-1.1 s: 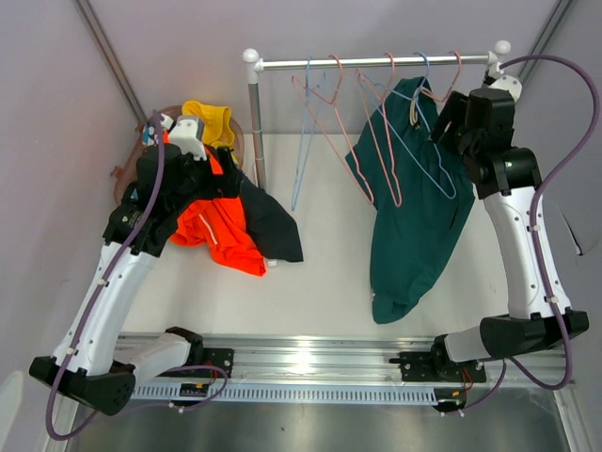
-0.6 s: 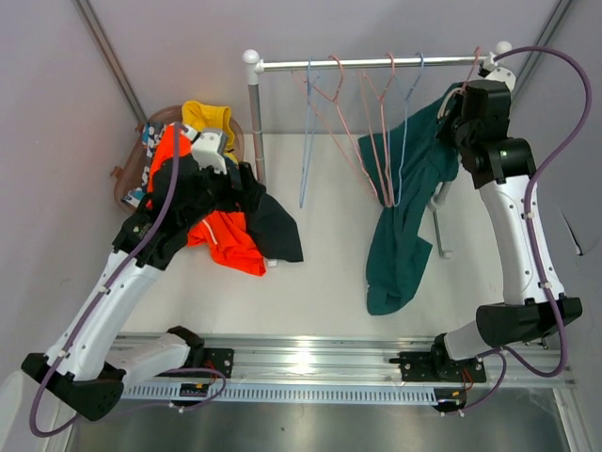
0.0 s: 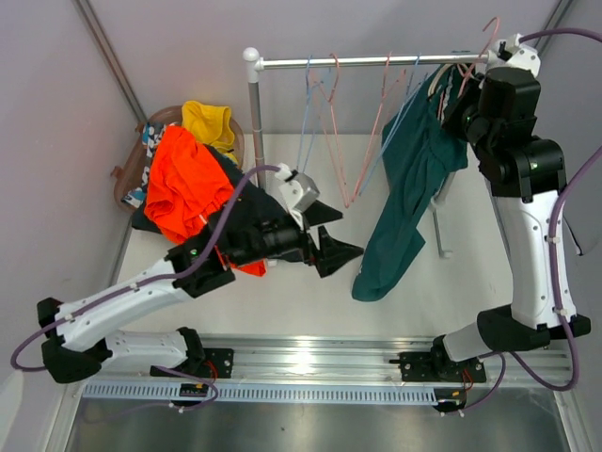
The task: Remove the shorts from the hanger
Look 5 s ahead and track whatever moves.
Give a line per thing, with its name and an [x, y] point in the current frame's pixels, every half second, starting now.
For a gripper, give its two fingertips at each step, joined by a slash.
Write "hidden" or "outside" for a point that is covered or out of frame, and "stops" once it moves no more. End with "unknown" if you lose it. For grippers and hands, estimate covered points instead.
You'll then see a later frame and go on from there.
dark green shorts: [410, 174] [400, 202] [406, 213] [397, 255] [395, 254] [384, 278] [237, 260] [214, 149] [209, 200] [208, 205] [206, 205]
pink wire hanger: [463, 90] [453, 130] [453, 141] [442, 161] [454, 183] [440, 132] [449, 119] [435, 126] [434, 128] [433, 127] [431, 122]
blue wire hanger: [393, 121] [401, 130] [401, 130] [398, 127] [402, 127] [401, 128] [399, 126] [407, 128] stops
robot's left gripper: [343, 215]/[363, 248] [412, 238]/[426, 276] [436, 260]/[436, 260] [369, 338]/[369, 338] [429, 224]/[429, 224] [346, 271]/[346, 271] [234, 168]/[234, 168] [143, 20]/[143, 20] [152, 76]/[168, 74] [161, 130]/[194, 123] [204, 150]/[244, 150]
robot's right gripper: [449, 110]/[449, 110] [434, 146]/[434, 146] [438, 156]/[438, 156] [442, 151]/[442, 151] [448, 173]/[448, 173] [438, 131]/[438, 131] [446, 119]/[446, 119] [434, 126]/[435, 126] [431, 129]/[431, 129] [429, 129]/[431, 130] [428, 145]/[464, 161]

